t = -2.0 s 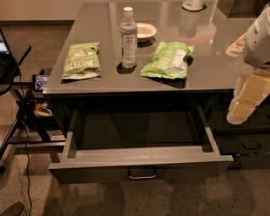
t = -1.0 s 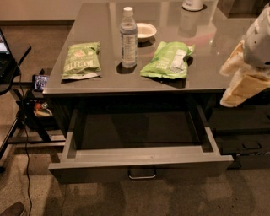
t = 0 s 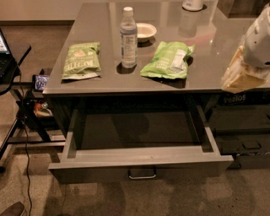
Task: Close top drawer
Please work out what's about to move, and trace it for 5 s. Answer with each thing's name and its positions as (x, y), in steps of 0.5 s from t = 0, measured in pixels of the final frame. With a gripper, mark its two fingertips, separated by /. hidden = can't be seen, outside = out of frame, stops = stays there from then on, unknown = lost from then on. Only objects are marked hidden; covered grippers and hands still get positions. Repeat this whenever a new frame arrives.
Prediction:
robot gripper: (223, 83)/(224, 88) (231, 103)/(232, 108) (234, 133)/(235, 138) (228, 143)/(230, 149) (223, 154)/(224, 160) (215, 163)/(216, 168) (202, 167)/(203, 172) (201, 166)/(201, 171) (196, 162)/(197, 167) (192, 159)/(192, 164) (194, 164)/(195, 169)

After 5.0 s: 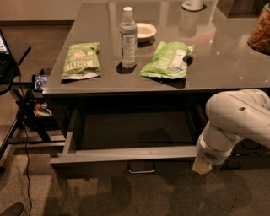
dark gray drawer with metal handle: (139, 136) (139, 136) (139, 136) (139, 133) (139, 130) (138, 125) (138, 122) stops
robot gripper: (194, 164)/(195, 169) (197, 171)/(198, 176) (192, 167)/(192, 172) (186, 160)/(186, 165) (180, 153)/(181, 158) (180, 149)/(181, 156) (180, 148)/(181, 156) (181, 145)/(180, 160) (182, 138)/(178, 172) (183, 137)/(177, 173) (181, 141)/(179, 167)

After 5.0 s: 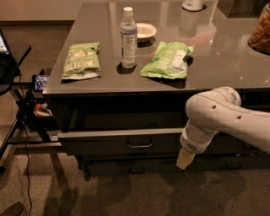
dark gray drawer with metal handle: (138, 121) (138, 121) (138, 121) (138, 121) (138, 120) (138, 119) (138, 118) (137, 116) (137, 111) stops
robot gripper: (181, 141)/(179, 167) (178, 146)/(179, 156) (173, 144)/(173, 150) (171, 142)/(172, 147) (170, 139)/(171, 144) (170, 138)/(170, 143) (169, 137)/(170, 141) (169, 133)/(168, 146) (170, 123)/(164, 160) (170, 125)/(165, 158) (169, 131)/(167, 150)

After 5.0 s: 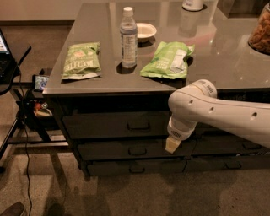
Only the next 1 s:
robot gripper: (169, 131)/(167, 150) (168, 133)/(169, 140) (166, 126)/(167, 130)

